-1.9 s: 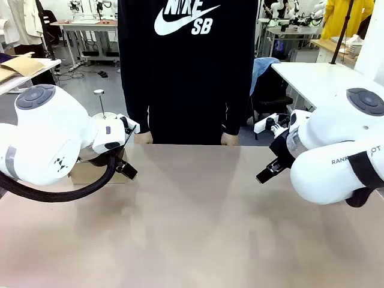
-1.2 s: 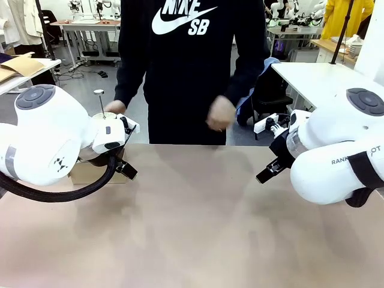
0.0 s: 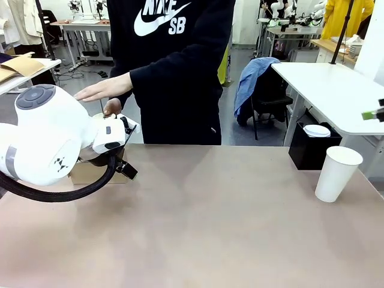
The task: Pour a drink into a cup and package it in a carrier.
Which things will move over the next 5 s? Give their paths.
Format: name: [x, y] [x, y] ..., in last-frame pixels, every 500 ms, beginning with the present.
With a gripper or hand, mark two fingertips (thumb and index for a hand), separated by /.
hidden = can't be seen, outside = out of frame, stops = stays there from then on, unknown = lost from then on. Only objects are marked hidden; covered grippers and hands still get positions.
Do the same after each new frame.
glass French press: [108, 136] [108, 136] [108, 136] [108, 136] [108, 136] [108, 136] [110, 135] [118, 127] [118, 97] [120, 83] [125, 88]
white paper cup: [337, 173] [337, 173] [337, 173] [337, 173] [337, 173] [337, 173] [336, 173] [336, 173] [333, 172] [327, 168] [299, 148]
hand on the left: [106, 113]/[109, 121] [106, 113]/[109, 121] [105, 113]/[109, 121] [105, 114]/[109, 121] [106, 115]/[109, 121] outside outside outside [115, 76]/[113, 85] [109, 61]/[107, 69] [114, 66]/[111, 75]
hand on the right: [88, 95]/[74, 97] [89, 96]/[77, 99] [91, 97]/[79, 101] [93, 98]/[81, 105] [95, 99]/[86, 109] [95, 102]/[87, 112] [97, 104]/[90, 114] [105, 99]/[97, 106] [115, 67]/[107, 68] [120, 50]/[111, 47] [125, 55]/[116, 54]
robot's right gripper: [381, 104]/[364, 115] outside outside outside [382, 165]/outside [371, 165]/[373, 178] [353, 165]/[352, 180] [337, 165]/[334, 178] [325, 163]/[322, 174] [325, 163]/[322, 173] [308, 145]/[303, 153]

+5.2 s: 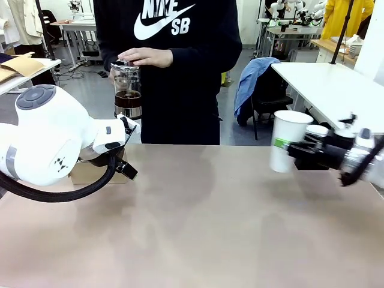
glass French press: [127, 90] [148, 86] [168, 86] [174, 86] [180, 86] [190, 88] [199, 95] [204, 100] [205, 102] [206, 101] [210, 100]
white paper cup: [288, 140] [251, 134] [239, 142] [232, 139] [226, 135] stops
hand on the left: [116, 68]/[113, 77] [139, 63]/[136, 73] [160, 61]/[157, 72] [166, 61]/[162, 73] [171, 61]/[168, 74] [181, 66]/[178, 77] [195, 74]/[190, 83] [207, 80]/[201, 86] [215, 83]/[209, 88] [218, 83]/[213, 87] [224, 81]/[220, 86]
hand on the right: [127, 57]/[118, 56] [148, 55]/[141, 55] [172, 55]/[165, 56] [174, 54]/[172, 56] [176, 53]/[180, 57] [184, 54]/[193, 58] [196, 62]/[209, 67] [207, 71]/[222, 80] [214, 77]/[229, 90] [216, 78]/[231, 94] [220, 79]/[235, 95]
robot's right gripper: [284, 134]/[278, 141] [244, 125]/[234, 133] [237, 135]/[227, 142] [222, 133]/[213, 139] [224, 130]/[215, 136] stops

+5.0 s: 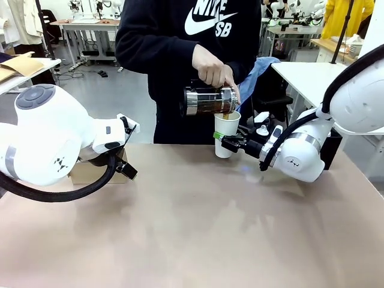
glass French press: [210, 100] [206, 102] [203, 107] [170, 111] [109, 132] [106, 136] stops
white plastic cup lid: hidden hidden hidden hidden hidden hidden hidden hidden [311, 91] [231, 108] [229, 117]
hand on the left: [224, 81]/[220, 86] [218, 83]/[212, 88] [197, 86]/[195, 95] [162, 85]/[160, 98] [116, 110]/[117, 118] outside outside [171, 140]/[168, 146] [204, 133]/[208, 138] [213, 125]/[216, 146] [215, 122]/[216, 146]
hand on the right: [220, 79]/[235, 95] [216, 78]/[232, 93] [202, 67]/[212, 78] [170, 79]/[163, 79] [109, 103]/[100, 107] [140, 99]/[135, 107] [224, 102]/[227, 110] [289, 104]/[301, 111] [299, 88]/[319, 97] [222, 105]/[221, 112] [214, 117]/[217, 124]

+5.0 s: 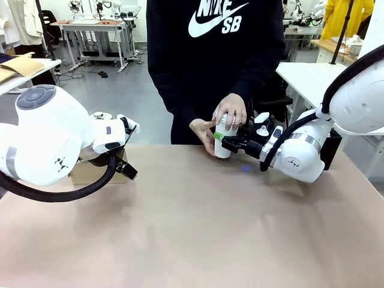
glass French press: [106, 136] [106, 136] [106, 136] [106, 136] [106, 136] [111, 135] [151, 126] [243, 104] hidden hidden hidden
white paper cup: [226, 134] [226, 134] [226, 134] [226, 134] [227, 131] [233, 113] [242, 91] [249, 82] stops
white plastic cup lid: [229, 117] [229, 117] [228, 116] [229, 116] [230, 113] [236, 91] [244, 61] [252, 48] stops
hand on the left: [215, 122]/[216, 146] [216, 123]/[216, 146] [191, 131]/[190, 146] [156, 142]/[151, 146] outside [110, 110]/[115, 117] [143, 100]/[148, 106] [225, 82]/[227, 91] outside outside outside
hand on the right: [214, 117]/[217, 124] [213, 109]/[218, 120] [223, 118]/[231, 125] [242, 134]/[245, 140] outside [220, 141]/[224, 145] [229, 137]/[231, 142] outside outside outside outside
robot's left gripper: [135, 179]/[116, 165] [135, 179]/[116, 165] [135, 179]/[116, 165] [135, 179]/[116, 165] [135, 179]/[116, 165] [136, 179]/[116, 165] [136, 179]/[116, 165] [136, 179]/[116, 165] [136, 179]/[116, 165] [136, 178]/[116, 164] [125, 145]/[101, 131]
robot's right gripper: [223, 127]/[214, 134] [224, 128]/[215, 135] [223, 128]/[214, 134] [223, 128]/[214, 134] [223, 128]/[214, 135] [231, 102]/[221, 109] [235, 83]/[225, 91] [243, 71]/[235, 78] [239, 74]/[231, 81] stops

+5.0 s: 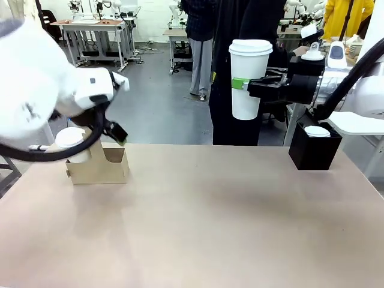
brown cardboard cup carrier: [97, 160] [97, 160] [97, 160] [97, 160] [97, 160] [98, 160] [99, 154] [128, 154] [168, 178] [178, 189] [188, 201]
white lidded paper cup: [77, 152] [77, 152] [77, 152] [77, 152] [77, 152] [78, 151] [79, 145] [106, 143] [147, 166] [158, 179] [169, 193]
robot's left gripper: [125, 145]/[101, 131] [103, 106]/[73, 98] [100, 118]/[73, 114] [97, 124]/[76, 121] [93, 126]/[87, 125] [92, 126]/[92, 126] [94, 118]/[94, 118] [124, 112]/[123, 112] [168, 136]/[168, 136] [188, 161]/[188, 161] [193, 164]/[192, 163]

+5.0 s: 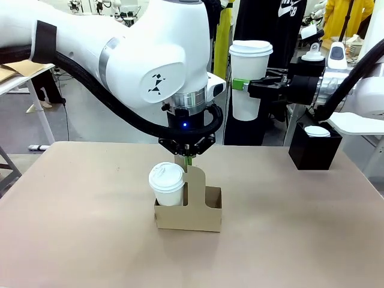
white paper cup: [248, 82] [248, 82] [255, 94] [255, 128] [247, 133] [234, 141] [212, 156] [209, 169] [209, 183] [209, 193] [212, 196]
white plastic cup lid: [251, 47] [251, 47] [258, 61] [260, 100] [251, 107] [237, 116] [214, 131] [210, 145] [209, 160] [211, 173] [214, 176]
hand on the left: outside [269, 112]/[265, 115] [237, 113]/[234, 117] [234, 109]/[230, 112] [214, 125]/[211, 128] [196, 131]/[193, 135] [195, 134]/[192, 138] [199, 134]/[195, 139] [182, 140]/[179, 144] [167, 142]/[164, 147] [169, 142]/[164, 147]
hand on the right: outside outside outside outside [276, 123]/[279, 128] [267, 127]/[270, 132] [266, 134]/[269, 139] [269, 140]/[273, 146] [255, 142]/[259, 147] [239, 140]/[243, 144] [239, 139]/[242, 144]
robot's left gripper: [193, 164]/[192, 163] [206, 161]/[178, 160] [207, 141]/[171, 140] [169, 138]/[144, 130] [169, 149]/[147, 136] [151, 156]/[133, 141] [122, 172]/[116, 153] [118, 175]/[114, 155] stops
robot's right gripper: [240, 74]/[232, 82] [240, 74]/[232, 82] [247, 86]/[247, 95] [237, 122]/[245, 136] [231, 125]/[235, 139] [216, 131]/[222, 146] [191, 147]/[200, 162] [193, 163]/[205, 178] [192, 177]/[205, 192] [193, 190]/[208, 205] [197, 186]/[216, 206]

